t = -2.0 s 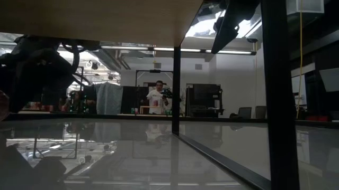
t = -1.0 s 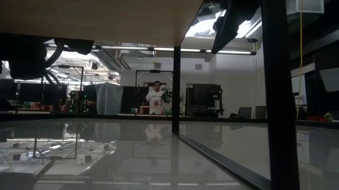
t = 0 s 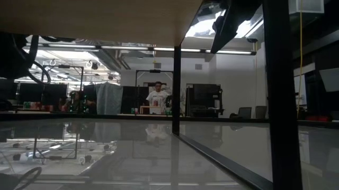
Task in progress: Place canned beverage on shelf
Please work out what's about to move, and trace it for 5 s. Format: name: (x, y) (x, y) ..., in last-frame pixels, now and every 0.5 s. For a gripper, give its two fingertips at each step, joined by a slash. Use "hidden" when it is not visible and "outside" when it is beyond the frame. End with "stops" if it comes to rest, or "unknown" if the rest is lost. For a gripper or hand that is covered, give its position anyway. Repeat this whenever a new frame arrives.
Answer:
red soda can: hidden hidden hidden hidden hidden hidden hidden (4, 108) (25, 108) (47, 108) (73, 109)
left gripper: outside outside outside outside outside outside outside (2, 110)/(22, 122) (13, 107)/(53, 120) (24, 103)/(85, 117) (45, 101)/(102, 115)

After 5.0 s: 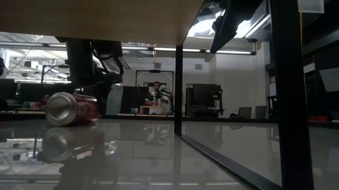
red soda can: (73, 109) (91, 109) (113, 106) (139, 89) (152, 68) (160, 48) hidden (161, 38) hidden hidden hidden
left gripper: (45, 101)/(102, 115) (68, 103)/(116, 111) (75, 97)/(132, 105) (127, 85)/(150, 77) (141, 64)/(161, 53) (144, 46)/(160, 36) (146, 35)/(163, 27) (148, 38)/(168, 30) outside outside outside
right gripper: (210, 52)/(213, 53) (210, 52)/(213, 53) (210, 52)/(213, 53) (196, 42)/(199, 44) (181, 28)/(185, 31) outside outside outside outside outside outside

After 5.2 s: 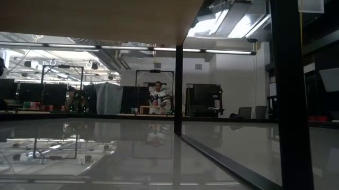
right gripper: outside outside outside outside outside outside outside outside (173, 21)/(189, 24) (175, 18)/(192, 22) (176, 15)/(193, 18)

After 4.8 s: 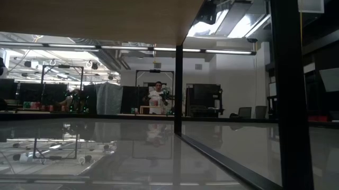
right gripper: (176, 16)/(193, 19) (177, 14)/(194, 17) (178, 12)/(195, 15) (178, 11)/(195, 14) (178, 11)/(195, 14) (179, 10)/(195, 13) (180, 7)/(197, 10) (186, 7)/(202, 10) (187, 9)/(202, 12) (185, 12)/(199, 15) (185, 12)/(199, 15)

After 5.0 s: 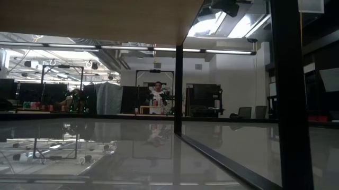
right gripper: (185, 12)/(199, 15) (185, 12)/(199, 15) (185, 12)/(199, 15) (185, 12)/(199, 15) (185, 12)/(199, 15) (185, 12)/(199, 15) (185, 12)/(199, 15) (185, 12)/(199, 15) (185, 12)/(199, 15) (185, 11)/(199, 15) (178, 10)/(202, 13)

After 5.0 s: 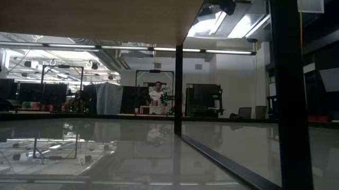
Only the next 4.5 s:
right gripper: (177, 9)/(202, 13) outside outside outside outside outside outside outside (248, 40)/(255, 41) (257, 38)/(265, 41)

